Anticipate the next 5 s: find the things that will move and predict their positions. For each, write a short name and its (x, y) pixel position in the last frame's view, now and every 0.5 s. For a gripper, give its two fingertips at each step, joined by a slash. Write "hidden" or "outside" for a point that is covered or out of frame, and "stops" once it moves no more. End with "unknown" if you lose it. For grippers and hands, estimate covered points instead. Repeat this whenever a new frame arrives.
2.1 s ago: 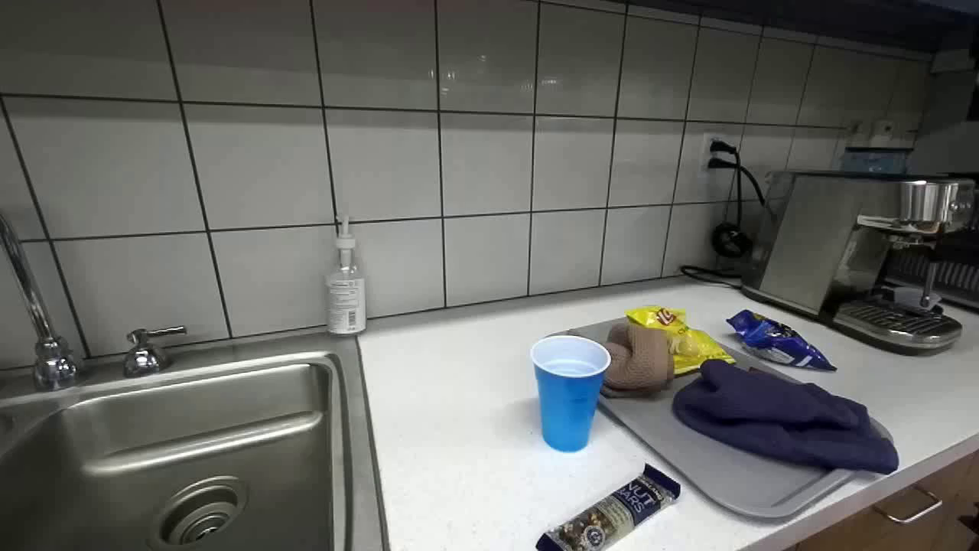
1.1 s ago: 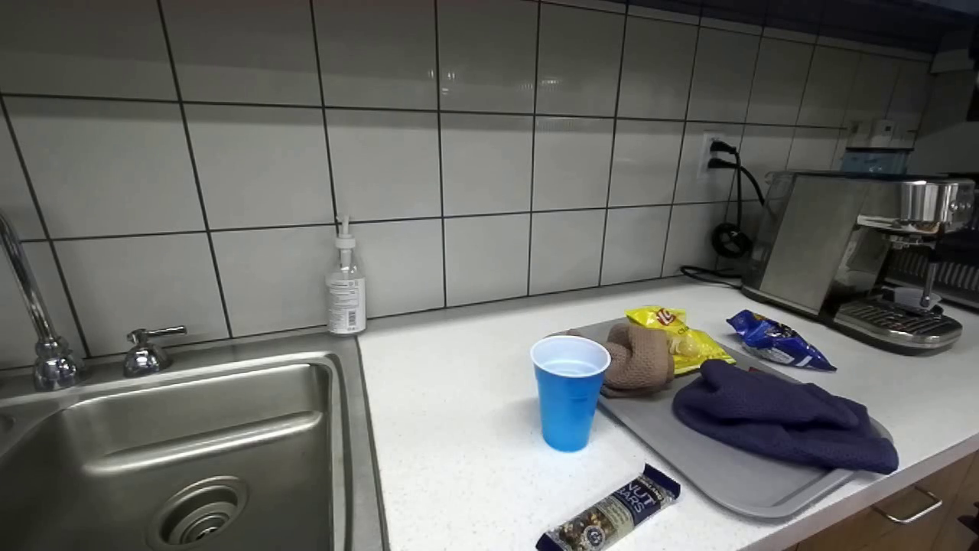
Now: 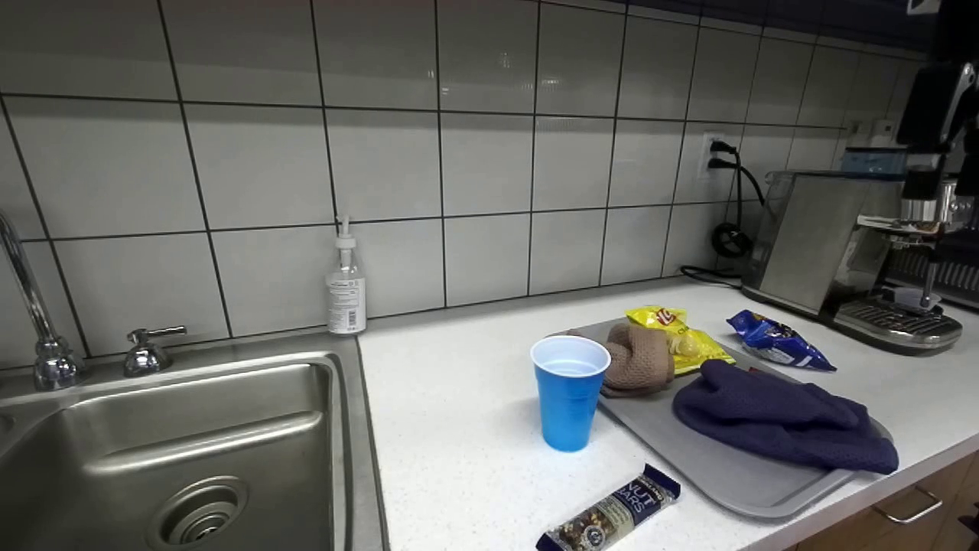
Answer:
gripper: (966, 194)/(924, 199) (918, 228)/(867, 237) (880, 268)/(819, 276) (874, 285)/(810, 293) (874, 285)/(810, 294) (850, 297)/(787, 304) (804, 311)/(744, 314) (757, 312)/(704, 316) (727, 315)/(679, 321) (714, 317)/(668, 323) (702, 322)/(671, 327)

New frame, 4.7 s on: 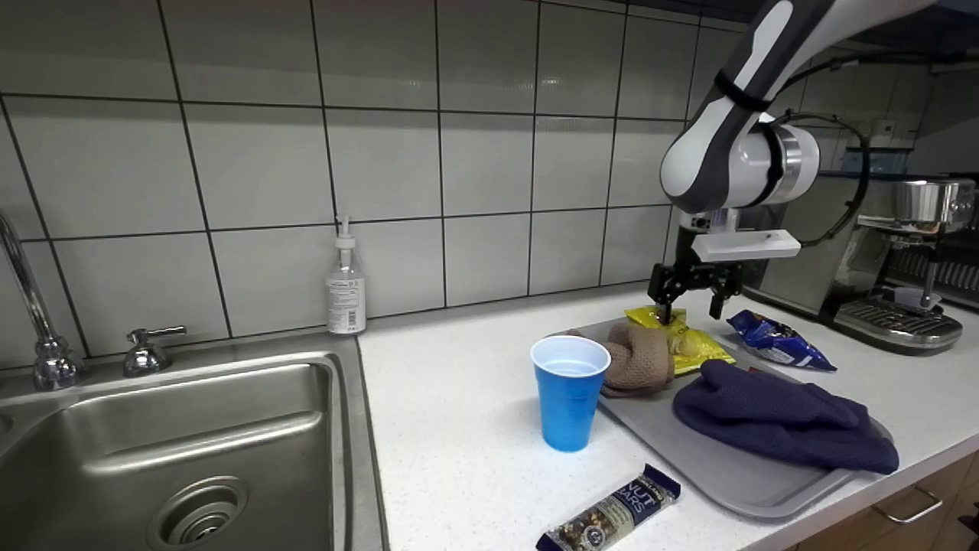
yellow chip bag: (679, 340) (685, 340) (689, 328) (693, 315) (695, 305) (688, 304) (681, 303) (689, 307) stops
gripper: (712, 317)/(667, 323) (698, 324)/(675, 328) (688, 327)/(688, 327) (692, 318)/(692, 318) (693, 289)/(693, 289) (683, 285)/(683, 285) (679, 287)/(679, 287) (692, 295)/(691, 295) (696, 294)/(685, 292) (710, 290)/(672, 286) (720, 285)/(673, 280)

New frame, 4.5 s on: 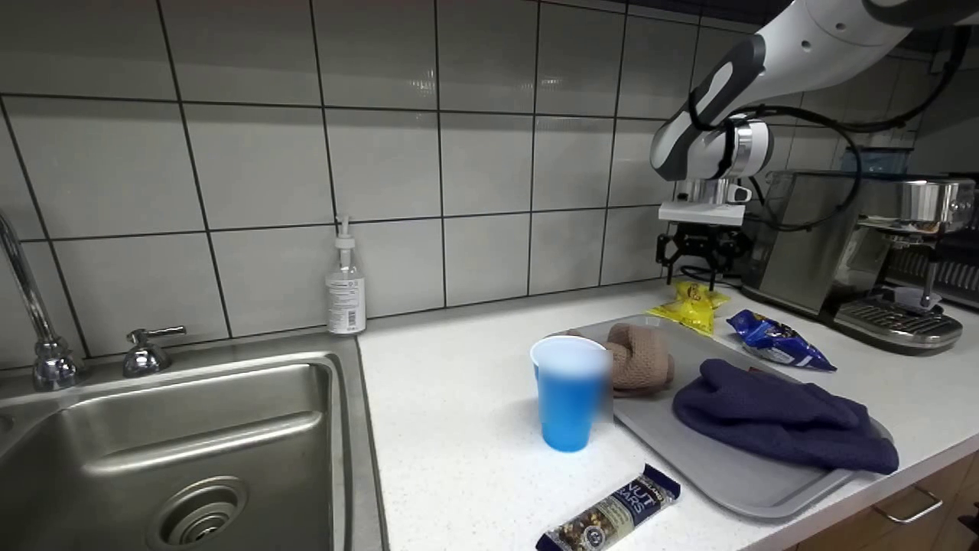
gripper: (711, 290)/(672, 285) (721, 284)/(673, 280) (725, 284)/(676, 279) (721, 282)/(673, 277) (703, 281)/(655, 276) (696, 284)/(650, 281) (689, 296)/(649, 299) (686, 306)/(653, 312) (674, 321)/(644, 329) (662, 327)/(629, 338) (648, 336)/(614, 350)

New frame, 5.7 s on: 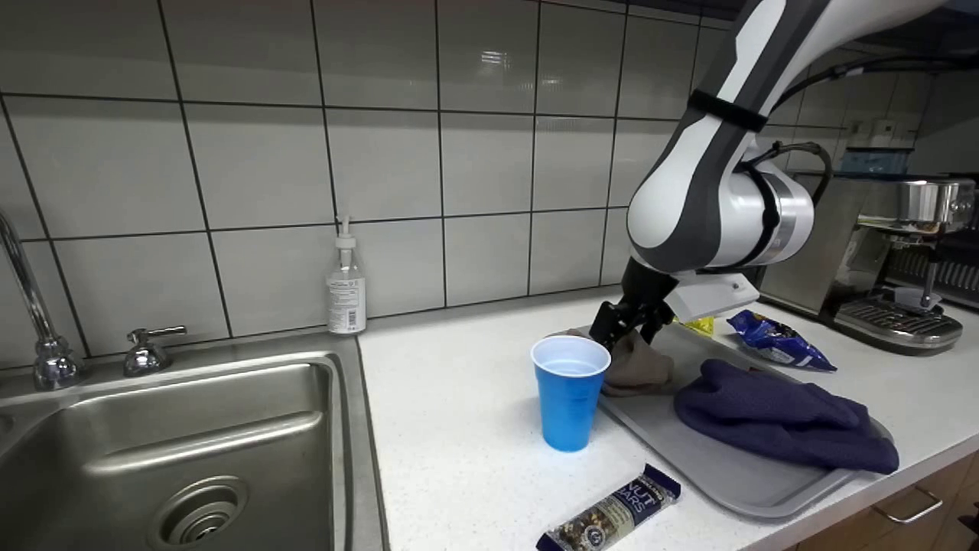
brown cloth: (624, 361) (624, 360) (627, 358) (627, 355) (618, 345) (602, 331) (579, 319) (554, 314) (529, 314) (505, 308) (489, 320)
gripper: (639, 345)/(603, 361) (640, 341)/(603, 356) (635, 348)/(613, 358) (625, 348)/(620, 350) (616, 324)/(611, 326) (598, 303)/(592, 303) (574, 287)/(569, 287) (554, 280)/(548, 281) (527, 277)/(522, 277) (506, 274)/(500, 274) (491, 284)/(484, 284)

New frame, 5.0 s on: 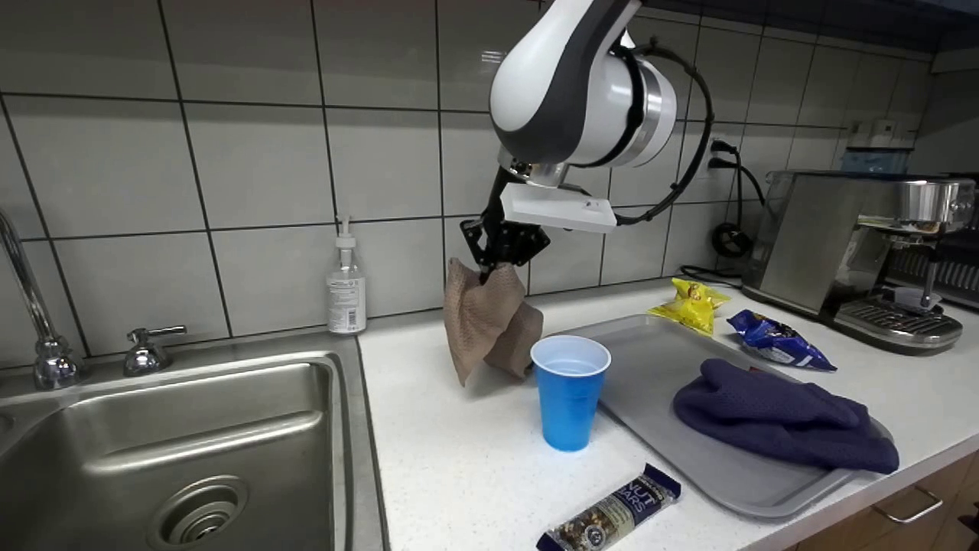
brown cloth: (489, 320) (475, 342) (461, 363) (456, 372) stops
gripper: (491, 284)/(484, 284) (492, 288)/(467, 289) (511, 278)/(459, 279) (529, 277)/(477, 277) (556, 267)/(504, 267) (561, 267)/(509, 267) (559, 268)/(508, 269) (575, 264)/(525, 265) (597, 266)/(547, 268) (612, 279)/(563, 284) (619, 307)/(570, 315)

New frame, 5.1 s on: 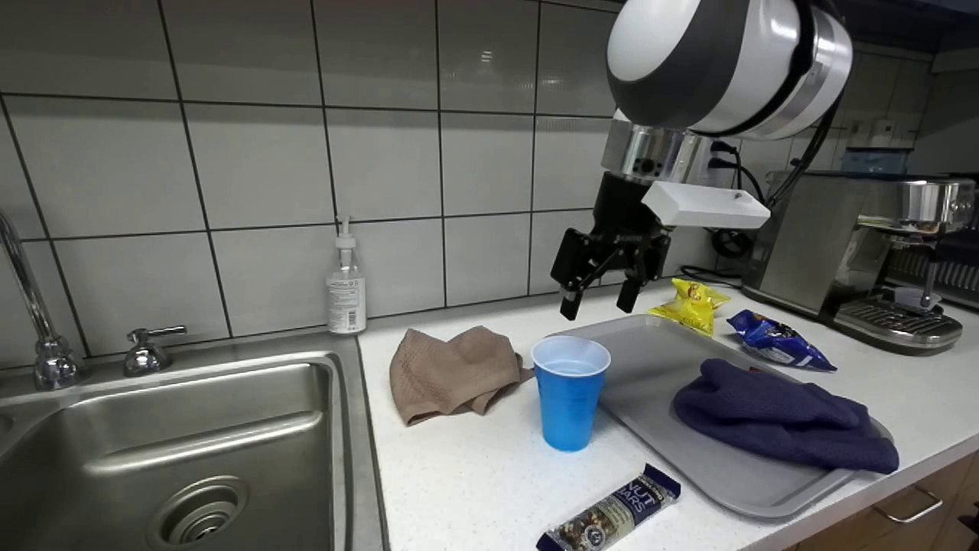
blue plastic cup: (569, 392) (569, 392) (569, 392) (569, 392) (569, 392) (566, 387) (556, 372) (546, 357) (560, 336) (584, 314) (596, 317)
gripper: (619, 309)/(570, 318) (619, 323)/(569, 334) (616, 339)/(566, 350) (609, 346)/(558, 357) (607, 349)/(558, 360) (590, 356)/(569, 362) (576, 357)/(574, 358) (565, 338)/(562, 338) (576, 308)/(573, 308) (608, 295)/(605, 295) (628, 300)/(625, 300)

